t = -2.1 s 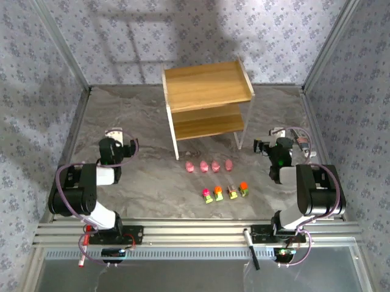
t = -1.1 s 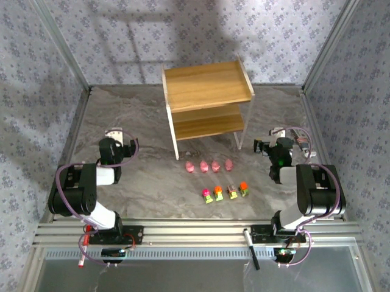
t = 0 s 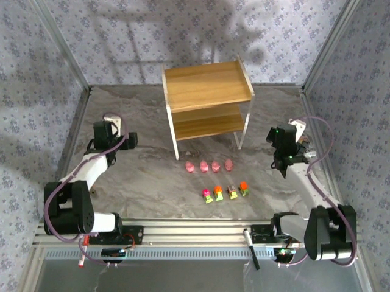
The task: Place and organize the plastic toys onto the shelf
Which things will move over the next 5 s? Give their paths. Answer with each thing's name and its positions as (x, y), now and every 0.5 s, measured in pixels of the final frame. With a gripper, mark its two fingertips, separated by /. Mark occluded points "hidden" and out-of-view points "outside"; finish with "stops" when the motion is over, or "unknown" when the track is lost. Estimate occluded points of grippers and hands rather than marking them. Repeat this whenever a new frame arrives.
robot's left gripper: (112, 136)/(133, 136) (119, 146)/(138, 148) (138, 158)/(153, 167) (142, 163)/(156, 173) (143, 163)/(157, 173) (142, 162)/(157, 172) (142, 162)/(157, 172) (142, 163)/(157, 172) (144, 165)/(158, 174) (151, 159)/(165, 171) (154, 156)/(170, 166)
robot's right gripper: (278, 131)/(299, 141) (266, 149)/(289, 160) (238, 170)/(261, 169) (241, 177)/(261, 177) (248, 189)/(264, 190) (244, 192)/(258, 193) (242, 192)/(254, 193) (240, 189)/(252, 189) (240, 189)/(251, 189) stops

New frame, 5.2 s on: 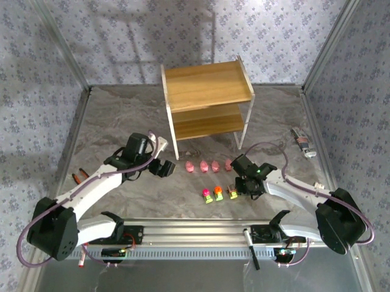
robot's left gripper: (156, 155)/(173, 165) (159, 152)/(175, 164) (166, 160)/(179, 175) (169, 162)/(182, 177) (172, 161)/(184, 177) (178, 163)/(189, 180) (182, 161)/(193, 181) (185, 164)/(195, 183) stops
robot's right gripper: (241, 189)/(247, 189) (241, 189)/(247, 189) (241, 188)/(247, 188) (243, 178)/(248, 178) (240, 152)/(246, 152) (234, 116)/(241, 115) (244, 93)/(251, 92) (240, 91)/(247, 90) stops

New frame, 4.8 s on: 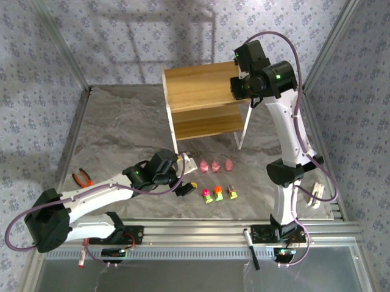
robot's left gripper: (184, 164)/(195, 184) (184, 164)/(195, 184) (184, 164)/(194, 184) (183, 163)/(194, 183) (183, 162)/(193, 182) (179, 165)/(189, 186) (177, 166)/(186, 187) stops
robot's right gripper: (238, 90)/(245, 89) (237, 90)/(245, 89) (237, 89)/(246, 88) (237, 87)/(252, 85) (237, 119)/(256, 114) (232, 163)/(251, 158) (233, 179)/(250, 176) (234, 189)/(247, 188) (228, 190)/(239, 189) stops

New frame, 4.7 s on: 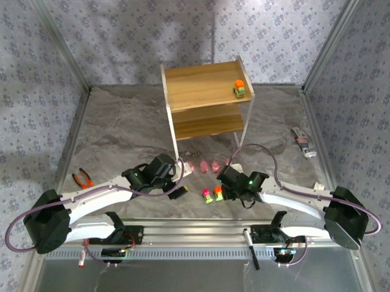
green toy truck with grey ladder: hidden hidden hidden hidden (232, 192) (233, 192) (233, 191) (232, 185) (229, 177) hidden hidden
robot's right gripper: (227, 191)/(238, 190) (228, 191)/(238, 190) (228, 192)/(238, 190) (227, 192)/(236, 190) (228, 191)/(236, 189) (228, 189)/(234, 188) (230, 190)/(235, 188) (227, 179)/(232, 178) (224, 171)/(229, 170) (219, 147)/(225, 145) (213, 121)/(219, 119)

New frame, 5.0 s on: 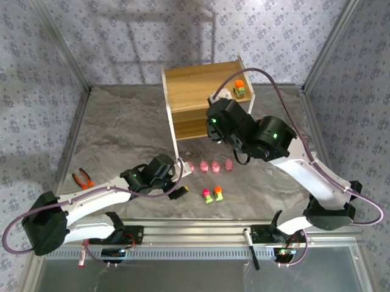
robot's left gripper: (175, 168)/(186, 187) (175, 167)/(186, 186) (174, 166)/(185, 185) (172, 160)/(184, 180) (172, 160)/(184, 179) (172, 160)/(184, 179) (171, 160)/(184, 180) (171, 160)/(183, 180) (171, 160)/(183, 180) (171, 160)/(183, 180) (174, 164)/(185, 184)
robot's right gripper: (213, 121)/(219, 119) (219, 97)/(226, 95) (225, 90)/(231, 88) (222, 87)/(228, 87) (221, 89)/(228, 88) (222, 88)/(229, 87) (219, 86)/(227, 85) (218, 88)/(228, 87) (216, 87)/(230, 86) (218, 85)/(233, 83) (224, 99)/(242, 96)

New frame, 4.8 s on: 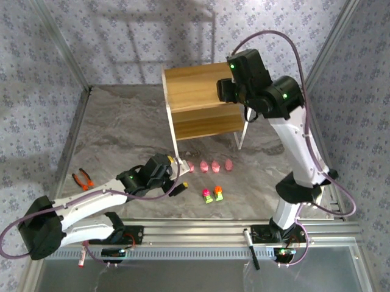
robot's left gripper: (173, 163)/(185, 182) (176, 168)/(186, 188) (179, 173)/(188, 193) (183, 178)/(191, 200) stops
robot's right gripper: (224, 87)/(240, 84) (221, 128)/(238, 124) (223, 164)/(238, 161) (215, 184)/(228, 182) (216, 195)/(228, 193) (217, 195)/(228, 195) (214, 193)/(226, 192) (214, 193)/(224, 192) (215, 195)/(224, 194) stops

